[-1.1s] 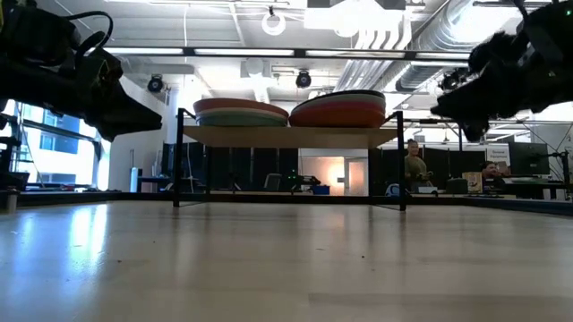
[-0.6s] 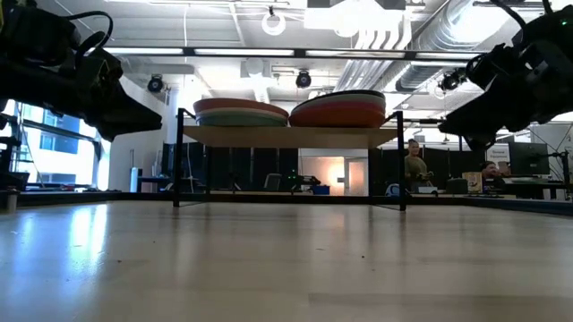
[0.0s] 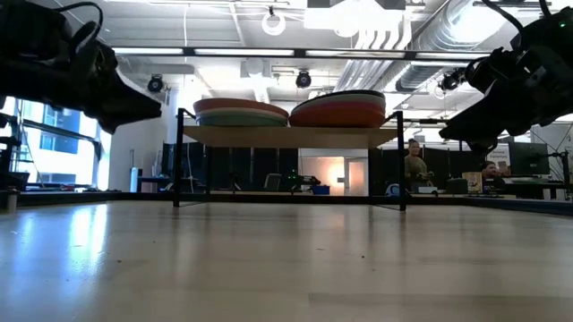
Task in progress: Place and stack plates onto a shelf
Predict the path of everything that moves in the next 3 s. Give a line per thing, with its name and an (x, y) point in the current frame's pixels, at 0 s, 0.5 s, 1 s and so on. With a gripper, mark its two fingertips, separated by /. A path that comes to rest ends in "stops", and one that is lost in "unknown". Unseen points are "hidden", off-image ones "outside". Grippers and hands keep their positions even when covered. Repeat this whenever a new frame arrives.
robot's left gripper: (162, 115)/(161, 108) (155, 84)/(150, 76) (152, 80)/(146, 71) stops
robot's right gripper: (447, 127)/(442, 134) (461, 82)/(453, 91) (468, 60)/(458, 70) stops

